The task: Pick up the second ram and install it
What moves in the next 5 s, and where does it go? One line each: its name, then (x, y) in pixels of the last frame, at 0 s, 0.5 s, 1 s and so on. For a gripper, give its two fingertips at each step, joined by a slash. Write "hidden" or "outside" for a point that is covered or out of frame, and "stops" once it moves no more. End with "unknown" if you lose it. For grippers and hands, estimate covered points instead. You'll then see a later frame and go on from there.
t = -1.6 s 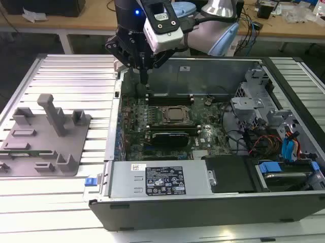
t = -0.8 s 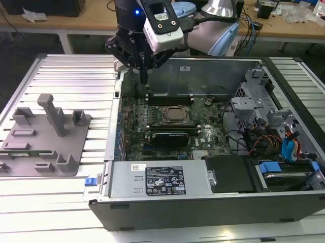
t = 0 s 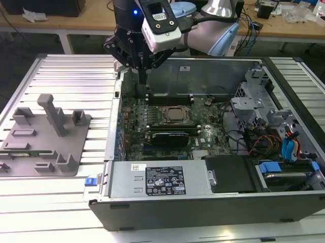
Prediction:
gripper: (140, 91)/(140, 91) (136, 91)/(136, 91) (133, 91)/(133, 91) (130, 91)/(130, 91) (123, 91)/(123, 91) (118, 91)/(118, 91) (110, 91)/(110, 91) (105, 90)/(105, 90) (96, 90)/(96, 90) (88, 90)/(88, 90) (79, 90)/(79, 90)

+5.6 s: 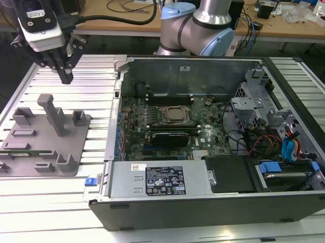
gripper: (66, 90)/(66, 90) (59, 90)/(59, 90) (51, 90)/(51, 90) (47, 90)/(47, 90) (40, 90)/(40, 90) (31, 91)/(31, 91) (23, 93)/(23, 93) (19, 94)/(19, 94) (15, 94)/(15, 94) (9, 95)/(9, 95) (4, 96)/(4, 96)

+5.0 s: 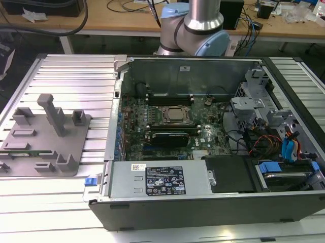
gripper: (4, 96)/(4, 96) (1, 98)/(1, 98) (1, 104)/(1, 104) (1, 114)/(1, 114) (2, 123)/(2, 123) (5, 130)/(5, 130) (8, 134)/(8, 134) stops

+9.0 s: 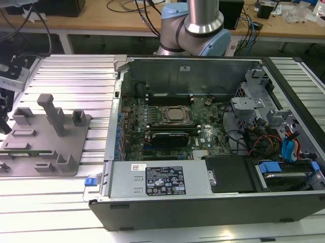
gripper: (5, 139)/(5, 139) (5, 140)/(5, 140) (5, 140)/(5, 140) (7, 143)/(7, 143) (11, 147)/(11, 147) (13, 150)/(13, 150) (14, 152)/(14, 152) (15, 153)/(15, 153) (13, 154)/(13, 154) (14, 153)/(13, 154) (15, 150)/(12, 158)

